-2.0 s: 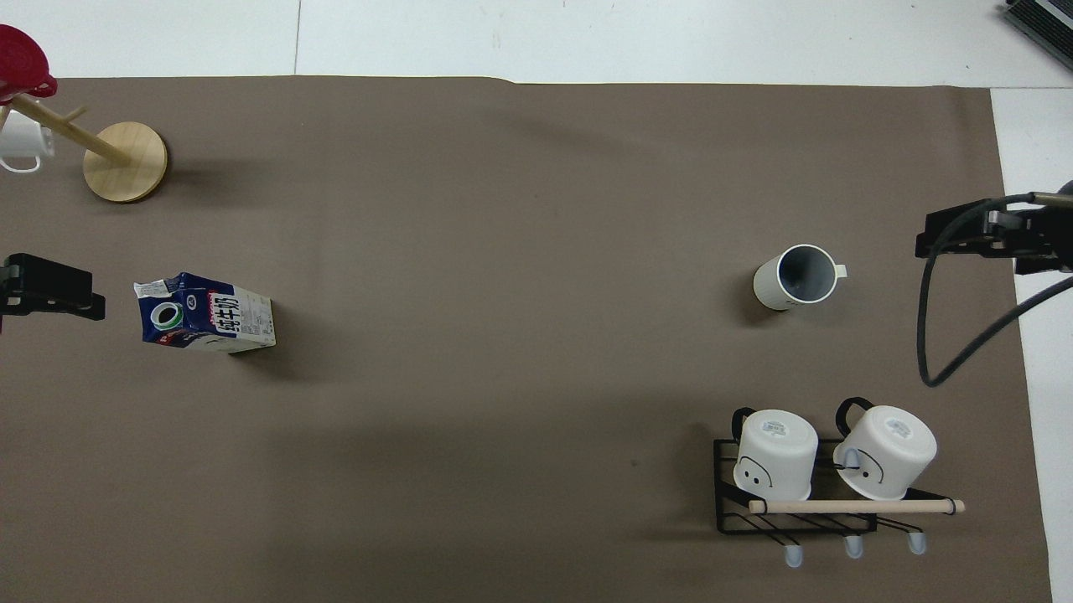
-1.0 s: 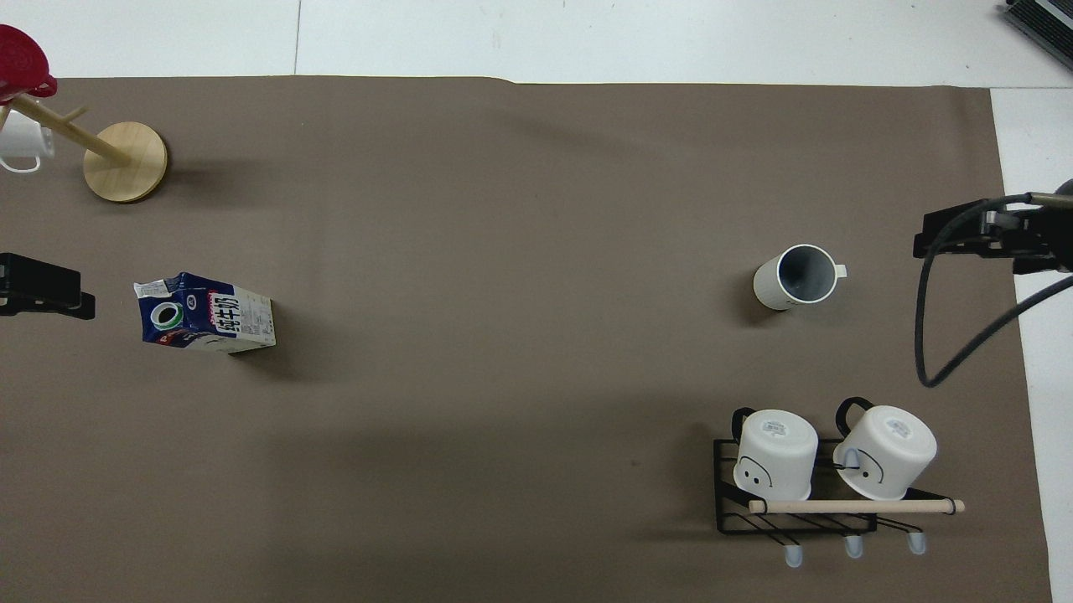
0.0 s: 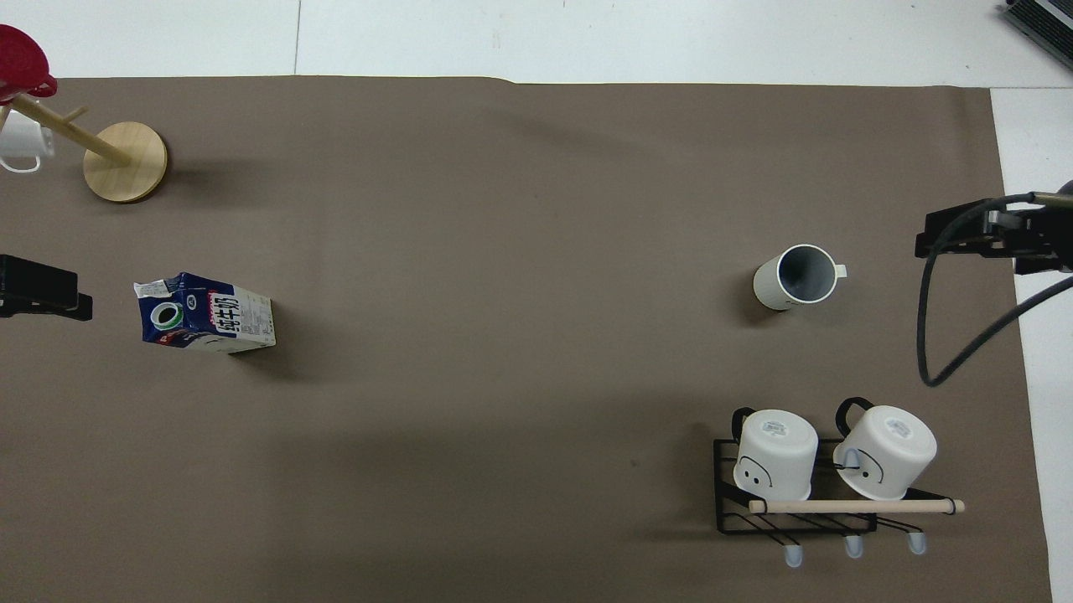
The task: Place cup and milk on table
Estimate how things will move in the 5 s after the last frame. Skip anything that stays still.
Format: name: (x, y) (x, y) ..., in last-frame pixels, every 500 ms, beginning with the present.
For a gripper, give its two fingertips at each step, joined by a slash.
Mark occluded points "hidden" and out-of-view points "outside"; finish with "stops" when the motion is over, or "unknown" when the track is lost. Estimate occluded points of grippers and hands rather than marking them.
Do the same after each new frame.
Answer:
robot's right gripper: (1019, 261)/(924, 246) (1019, 261)/(924, 246) (1019, 261)/(925, 246) (1022, 259)/(927, 243) (1010, 246)/(918, 231) (964, 225)/(880, 217) (901, 247)/(830, 239) (876, 263)/(812, 253) (865, 282)/(805, 270) (843, 286)/(812, 280) (828, 276)/(826, 275)

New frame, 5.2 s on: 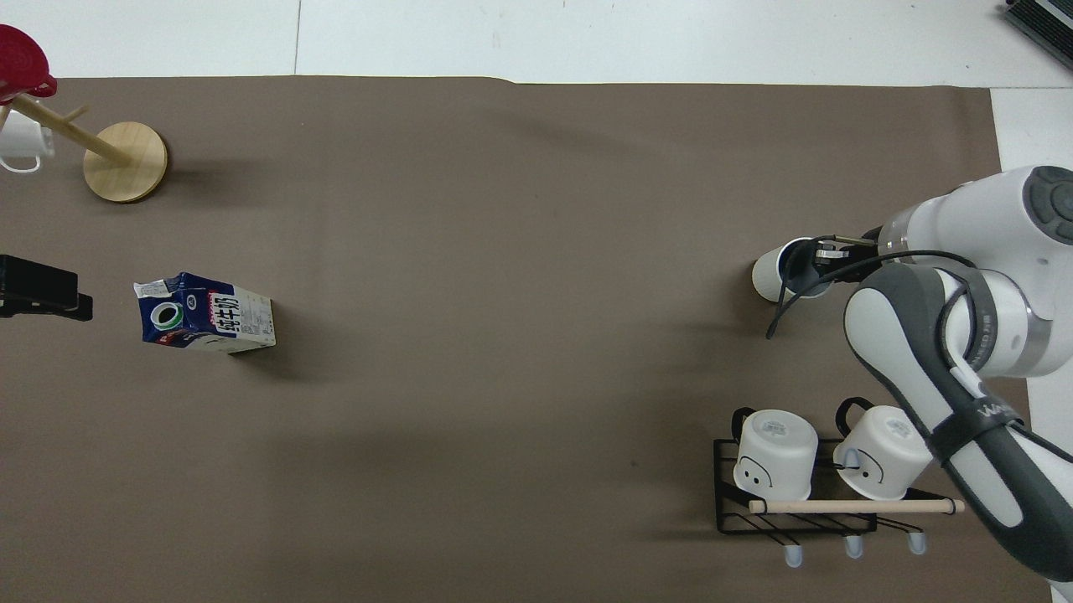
white cup with grey interior: (791, 270) (773, 246) (658, 241) (597, 259) (570, 274) (574, 282) stops
blue and white milk carton: (206, 313) (206, 313) (206, 313) (206, 313) (206, 313) (206, 313) (206, 314) (204, 314) (250, 314) (416, 313) (440, 297)
robot's left gripper: (83, 309)/outside (83, 311)/outside (89, 311)/outside (85, 311)/outside (98, 319)/(2, 334) (180, 309)/(103, 322) (213, 298)/(148, 307) (201, 301)/(167, 305) (278, 283)/(247, 289) (425, 301)/(396, 305) (444, 280)/(415, 285)
robot's right gripper: (829, 268)/(826, 267) (808, 254)/(805, 253) (691, 252)/(688, 251) (620, 269)/(617, 268) (598, 288)/(596, 287) (607, 294)/(594, 287) (635, 286)/(579, 255) (759, 241)/(692, 211) (934, 237)/(853, 215) (1012, 263)/(919, 248) (1041, 277)/(943, 263)

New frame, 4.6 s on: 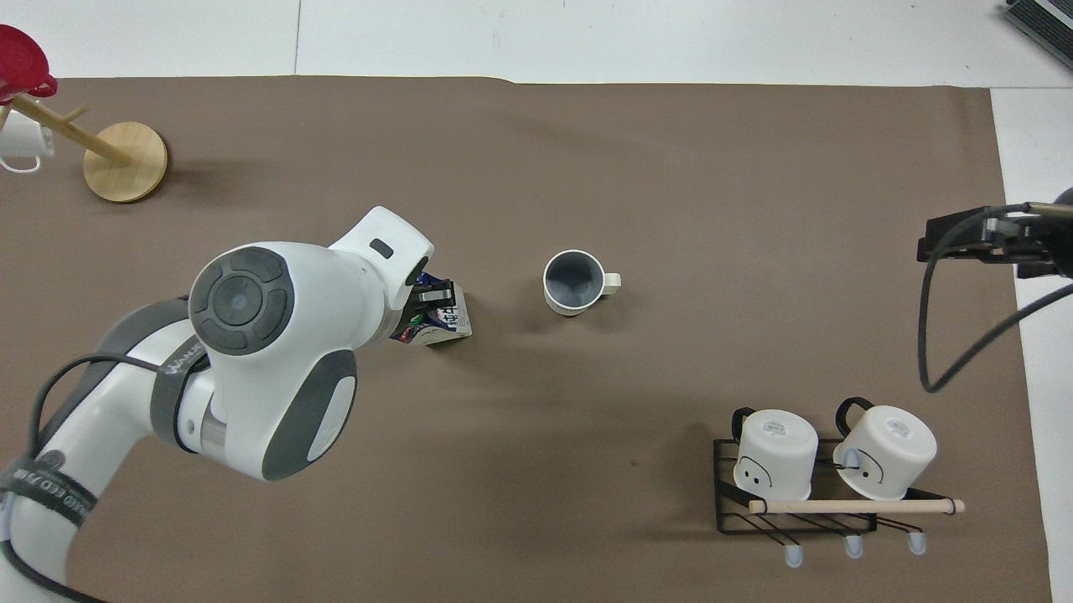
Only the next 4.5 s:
blue and white milk carton: (429, 312) (443, 293) (459, 302) (487, 305) stops
robot's left gripper: (436, 296)/(407, 300) (445, 282)/(417, 286) (473, 296)/(444, 300) (497, 290)/(468, 295) (494, 292)/(464, 296) (509, 285)/(441, 294) (389, 286)/(307, 295) (254, 282)/(168, 291) (198, 280)/(109, 291) (122, 293)/(25, 290)

